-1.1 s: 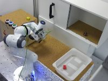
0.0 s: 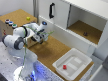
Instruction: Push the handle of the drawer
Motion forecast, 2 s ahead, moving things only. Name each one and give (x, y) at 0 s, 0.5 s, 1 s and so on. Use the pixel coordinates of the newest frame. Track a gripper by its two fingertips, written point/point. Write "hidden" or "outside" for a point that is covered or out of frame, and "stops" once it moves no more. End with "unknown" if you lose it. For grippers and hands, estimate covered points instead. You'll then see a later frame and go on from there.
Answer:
gripper: (42, 38)/(41, 37) (43, 37)/(41, 35) (42, 33)/(38, 29) (38, 27)/(33, 25) (36, 21)/(30, 20)

